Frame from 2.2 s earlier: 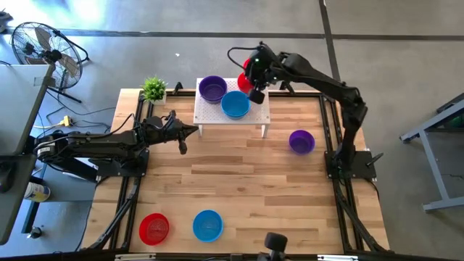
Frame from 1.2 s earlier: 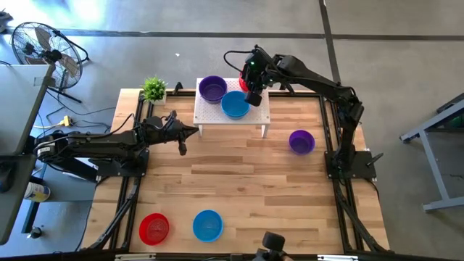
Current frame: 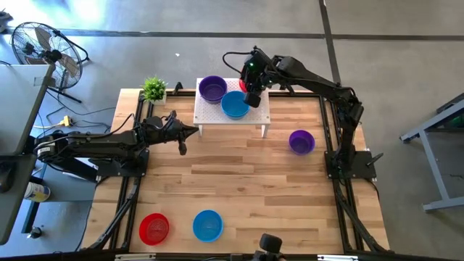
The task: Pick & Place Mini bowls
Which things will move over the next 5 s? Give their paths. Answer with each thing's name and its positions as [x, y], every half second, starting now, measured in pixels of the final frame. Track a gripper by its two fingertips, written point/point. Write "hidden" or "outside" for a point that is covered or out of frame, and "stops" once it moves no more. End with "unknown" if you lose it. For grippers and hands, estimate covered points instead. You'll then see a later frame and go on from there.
blue mini bowl: [208, 225] [208, 225] [208, 225] [208, 225] [208, 225] [208, 225] [208, 225] [208, 225] [208, 218] [216, 187] [224, 163]
robot's left gripper: [199, 129]/[199, 129] [199, 129]/[199, 129] [199, 130]/[199, 130] [199, 137]/[199, 137] [200, 156]/[200, 156] [196, 181]/[195, 187] [206, 203]/[204, 212] [209, 204]/[208, 212] [209, 206]/[209, 207] [215, 171]/[215, 171] [222, 145]/[222, 146]
robot's right gripper: [248, 89]/[249, 85] [248, 89]/[248, 89] [247, 91]/[247, 90] [246, 104]/[246, 104] [265, 127]/[265, 127] [266, 140]/[266, 140] [266, 145]/[266, 145] stops

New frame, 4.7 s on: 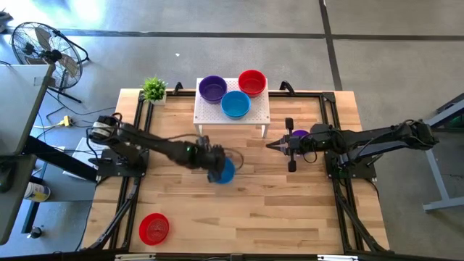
blue mini bowl: [221, 170] [226, 158] [228, 157] [230, 155] [229, 155] [229, 155] [230, 152] [232, 137] [234, 119] [237, 101] [237, 99]
robot's left gripper: [218, 157]/[218, 157] [222, 144]/[222, 144] [218, 143]/[219, 146] [219, 165]/[219, 167] [225, 164]/[224, 172] [227, 164]/[226, 170] [228, 166]/[228, 167] [236, 144]/[236, 144] [242, 113]/[242, 113] [239, 111]/[239, 112] [239, 110]/[239, 111]

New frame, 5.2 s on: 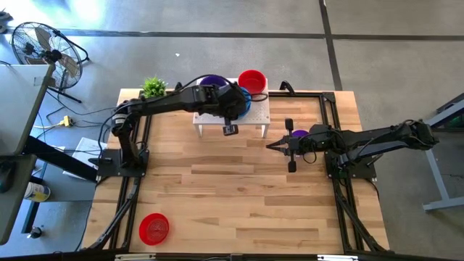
purple mini bowl: [302, 142] [302, 142] [302, 142] [302, 142] [302, 142] [302, 142] [302, 142] [298, 146] [293, 152] [289, 157] [260, 166]
robot's left gripper: [239, 112]/[239, 113] [238, 110]/[239, 115] [236, 106]/[237, 112] [236, 106]/[237, 112] [225, 115]/[226, 118] [219, 133]/[219, 133] [214, 141]/[214, 141] stops
robot's right gripper: [266, 147]/[266, 146] [266, 147]/[266, 147] [266, 147]/[266, 147] [266, 147]/[266, 146] [267, 147]/[267, 147] [275, 128]/[276, 126] [304, 129]/[310, 125] [302, 133]/[307, 130] [302, 139]/[304, 138] [295, 149]/[295, 149] [265, 157]/[265, 157]

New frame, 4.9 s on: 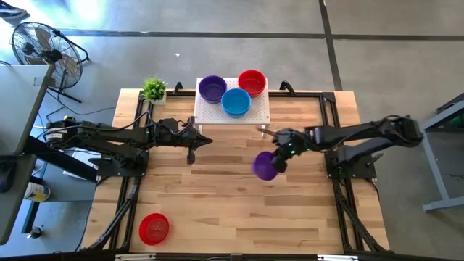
purple mini bowl: [265, 166] [240, 168] [231, 164] [227, 160] [224, 157] [224, 157] [224, 157] [224, 157] [221, 157] [218, 164] [219, 154]
robot's left gripper: [213, 141]/[213, 141] [213, 142]/[213, 142] [213, 141]/[213, 141] [213, 141]/[213, 141] [213, 141]/[213, 141] [214, 155]/[214, 155] [211, 147]/[212, 152] [212, 144]/[216, 151] [214, 150]/[215, 153] [213, 154]/[213, 154] [218, 146]/[218, 146]
robot's right gripper: [271, 156]/[271, 156] [244, 158]/[244, 158] [235, 153]/[235, 153] [234, 153]/[234, 152] [234, 155]/[234, 155] [238, 161]/[238, 161] [257, 164]/[257, 164] [261, 164]/[261, 164] stops

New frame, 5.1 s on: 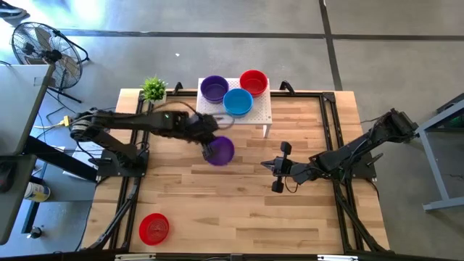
purple mini bowl: [220, 151] [216, 101] [217, 87] [217, 85] [218, 87] [218, 89] stops
robot's left gripper: [217, 138]/[217, 138] [208, 92]/[209, 92] [208, 79]/[208, 79] [208, 79]/[208, 79] [204, 80]/[209, 81] [203, 81]/[206, 82] [205, 83]/[205, 83] [212, 87]/[212, 87] [213, 87]/[213, 87] [213, 84]/[213, 84] [219, 103]/[219, 103]
robot's right gripper: [261, 164]/[261, 164] [261, 164]/[261, 164] [261, 164]/[261, 164] [261, 164]/[261, 164] [261, 164]/[261, 164] [261, 164]/[261, 164] [261, 164]/[261, 164] [261, 164]/[261, 164] [261, 164]/[261, 164] [257, 153]/[257, 153] [260, 120]/[260, 120]

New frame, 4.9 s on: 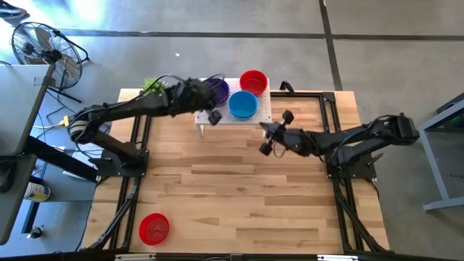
red mini bowl: [154, 229] [154, 229] [154, 229] [154, 229] [154, 229] [154, 229] [154, 229] [154, 229] [167, 222] [195, 204] [235, 168]
robot's left gripper: [221, 98]/[221, 98] [213, 116]/[213, 116] [213, 128]/[213, 128] [207, 149]/[207, 150] [194, 183]/[194, 183] [180, 201]/[178, 209] [169, 210]/[167, 219] [167, 210]/[165, 219] [166, 212]/[165, 217] [198, 188]/[198, 188] [233, 156]/[233, 156]
robot's right gripper: [259, 125]/[259, 125] [257, 115]/[257, 115] [251, 116]/[251, 116] [248, 124]/[248, 124] [250, 151]/[250, 151] [253, 163]/[253, 163] stops

